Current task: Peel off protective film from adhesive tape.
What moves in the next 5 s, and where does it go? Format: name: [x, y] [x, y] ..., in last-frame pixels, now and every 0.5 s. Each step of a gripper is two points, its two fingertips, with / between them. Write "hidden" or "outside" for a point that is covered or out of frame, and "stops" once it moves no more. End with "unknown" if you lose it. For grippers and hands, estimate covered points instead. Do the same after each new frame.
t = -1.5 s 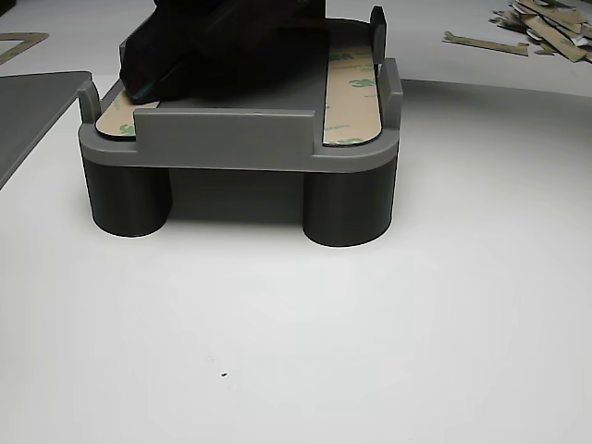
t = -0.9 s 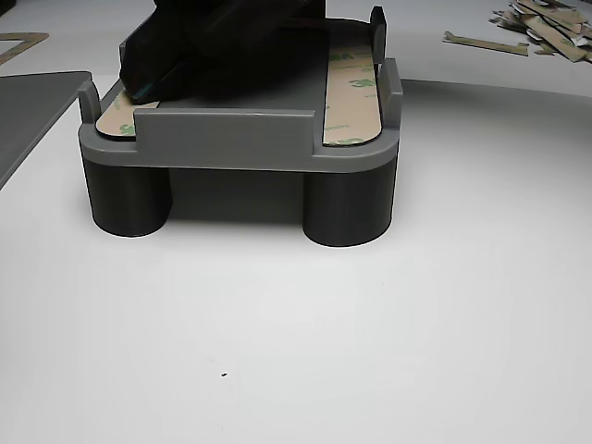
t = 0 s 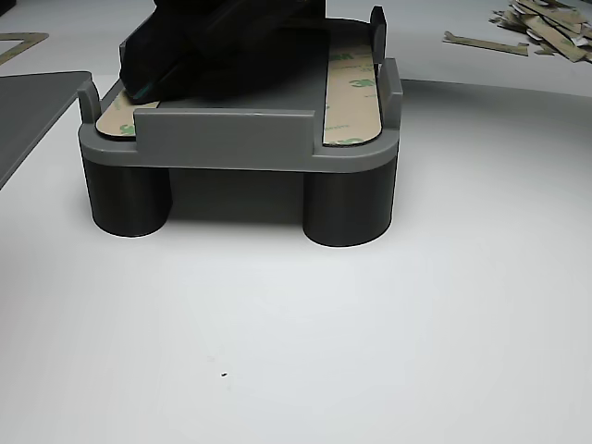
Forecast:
left gripper: outside outside outside [38, 134]/[53, 128] [56, 140]/[70, 134] [72, 146]/[86, 140] [80, 153]/[95, 147] [81, 154]/[96, 148] [82, 155]/[96, 150] [83, 160]/[97, 154] [83, 162]/[96, 157]

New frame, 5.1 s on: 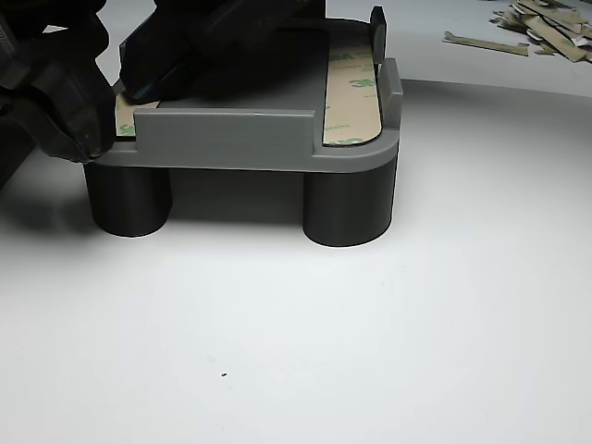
left gripper: [83, 163]/[96, 157] [85, 159]/[99, 153] [87, 155]/[101, 149] [87, 152]/[101, 146] [88, 149]/[101, 143] [88, 146]/[102, 141] [94, 147]/[108, 140] stops

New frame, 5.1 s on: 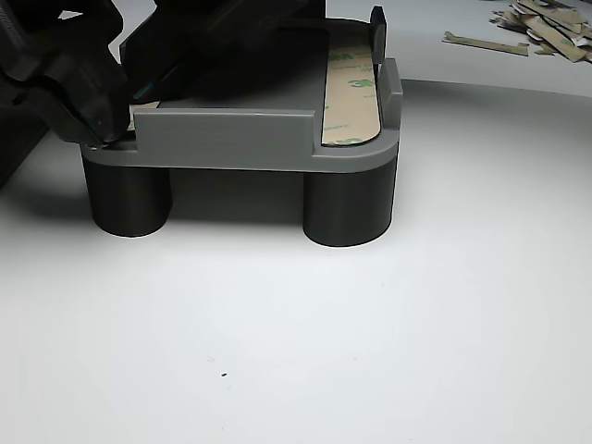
left gripper: [97, 147]/[111, 142] [100, 146]/[114, 140] [91, 144]/[105, 139] [80, 141]/[93, 136] [89, 132]/[103, 126] [98, 122]/[112, 117] [97, 130]/[111, 124] [94, 137]/[107, 130] [80, 139]/[94, 133] [79, 123]/[93, 118] [80, 103]/[95, 98]

